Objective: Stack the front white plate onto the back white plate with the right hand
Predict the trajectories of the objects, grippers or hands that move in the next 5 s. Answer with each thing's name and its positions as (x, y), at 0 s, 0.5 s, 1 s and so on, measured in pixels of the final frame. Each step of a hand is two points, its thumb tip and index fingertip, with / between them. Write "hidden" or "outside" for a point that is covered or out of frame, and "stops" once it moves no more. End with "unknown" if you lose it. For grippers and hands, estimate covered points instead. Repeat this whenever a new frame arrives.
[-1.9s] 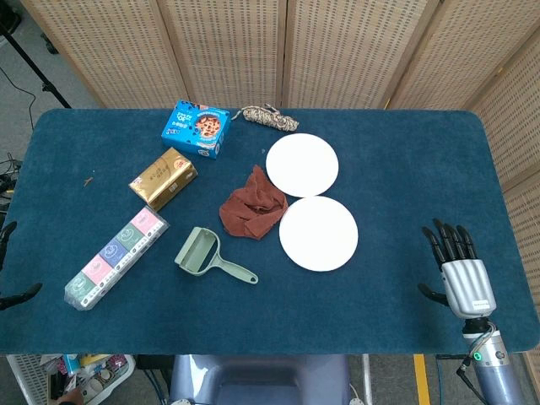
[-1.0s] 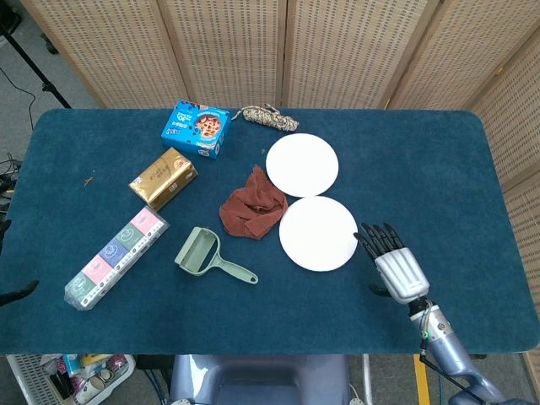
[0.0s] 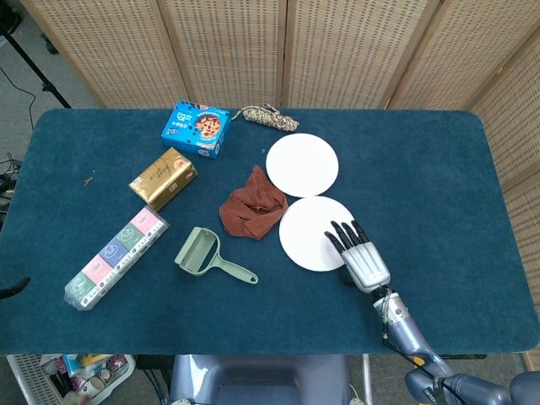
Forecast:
white round plate: (318, 234) (318, 234) (318, 234) (317, 233) (317, 232) (321, 221) (318, 203) (315, 170) (310, 166) (310, 165) (317, 166)
left robot hand: (30, 278)/(0, 219) (29, 277)/(0, 219) (28, 277)/(0, 219) (28, 277)/(0, 219) (29, 277)/(0, 219) (29, 277)/(0, 219) (32, 277)/(0, 219) (26, 275)/(0, 217) (21, 273)/(0, 216) stops
right robot hand: (340, 275)/(325, 232) (338, 271)/(323, 234) (336, 268)/(323, 241) (335, 264)/(328, 254) (335, 262)/(331, 258) (340, 256)/(338, 251) (336, 234)/(330, 227) (327, 196)/(319, 191) (320, 187)/(311, 184) (317, 184)/(307, 182) (325, 181)/(308, 156)

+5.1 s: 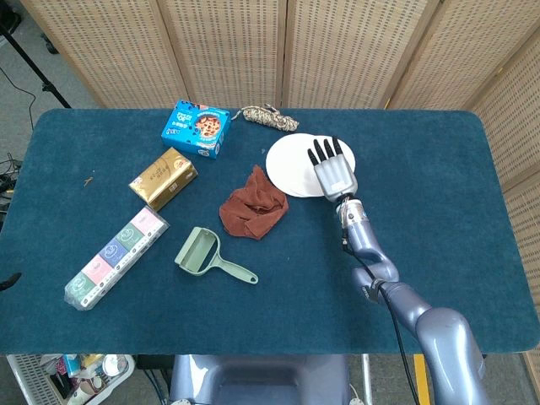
white round plate: (319, 166) (317, 168) (317, 168) (317, 168) (311, 165) (308, 165) (308, 165) (306, 164) stops
left robot hand: (20, 273)/(0, 216) (20, 273)/(0, 216) (19, 273)/(0, 216) (24, 274)/(0, 217) (21, 274)/(0, 217) (21, 274)/(0, 217) (20, 274)/(0, 216) (20, 274)/(0, 217) (19, 273)/(0, 216) (24, 275)/(0, 217) (33, 280)/(6, 220)
right robot hand: (327, 181)/(309, 150) (329, 184)/(312, 159) (340, 187)/(329, 175) (351, 187)/(347, 185) (339, 187)/(334, 185) (334, 184)/(328, 180) (341, 182)/(336, 177) (342, 182)/(337, 174) (330, 181)/(326, 170) (355, 199)/(343, 151) (414, 240)/(416, 183)

